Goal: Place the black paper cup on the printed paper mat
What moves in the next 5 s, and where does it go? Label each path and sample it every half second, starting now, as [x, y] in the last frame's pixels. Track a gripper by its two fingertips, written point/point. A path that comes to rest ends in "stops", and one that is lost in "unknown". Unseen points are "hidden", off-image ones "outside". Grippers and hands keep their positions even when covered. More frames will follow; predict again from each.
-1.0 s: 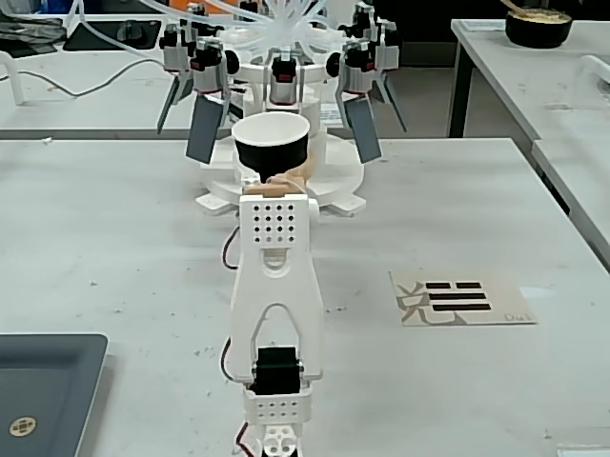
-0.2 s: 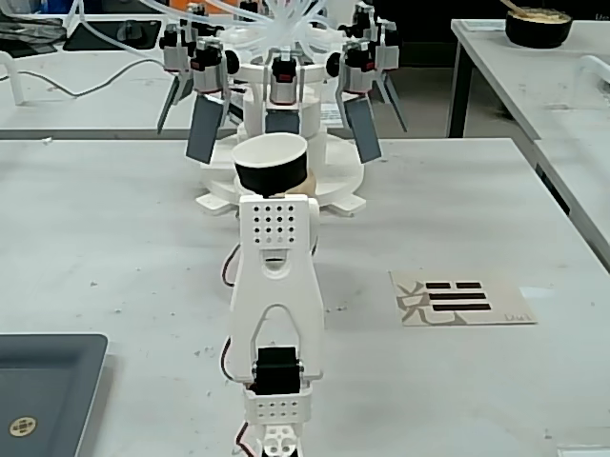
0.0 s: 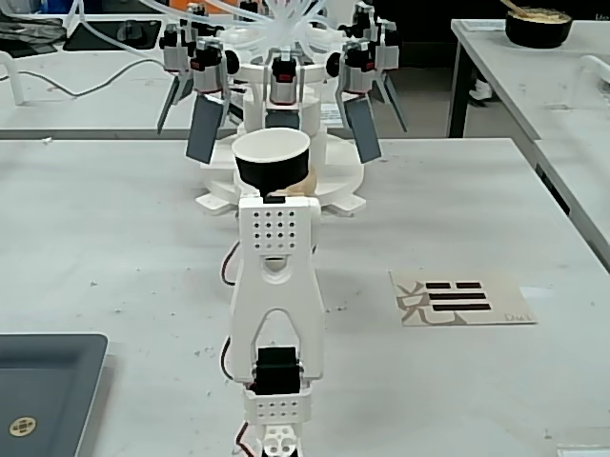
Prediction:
black paper cup: [273, 174] [274, 184] [288, 204] [321, 213] [357, 220] [403, 219] [434, 219] [447, 225] [453, 239] [456, 249] [456, 250]
white and tan gripper: [247, 161]/[300, 162] [247, 170]/[302, 171] [260, 188]/[318, 190] [294, 193]/[353, 198] [330, 197]/[390, 204] [376, 196]/[436, 207] [409, 196]/[468, 209] [424, 201]/[479, 214] [432, 215]/[484, 228] [436, 225]/[486, 238] [426, 222]/[506, 251]

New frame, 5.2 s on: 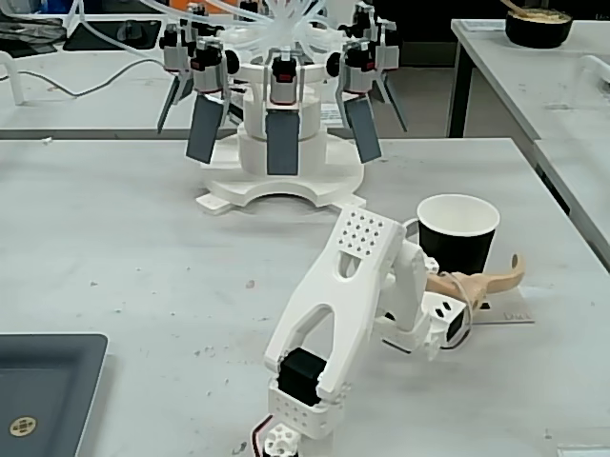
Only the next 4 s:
white and tan gripper: [420, 220]/[517, 256] [401, 230]/[514, 268] [381, 227]/[507, 265] [367, 209]/[492, 246] [371, 181]/[452, 211] [310, 171]/[380, 189] [249, 162]/[307, 168] [239, 145]/[290, 148] [248, 135]/[289, 137]

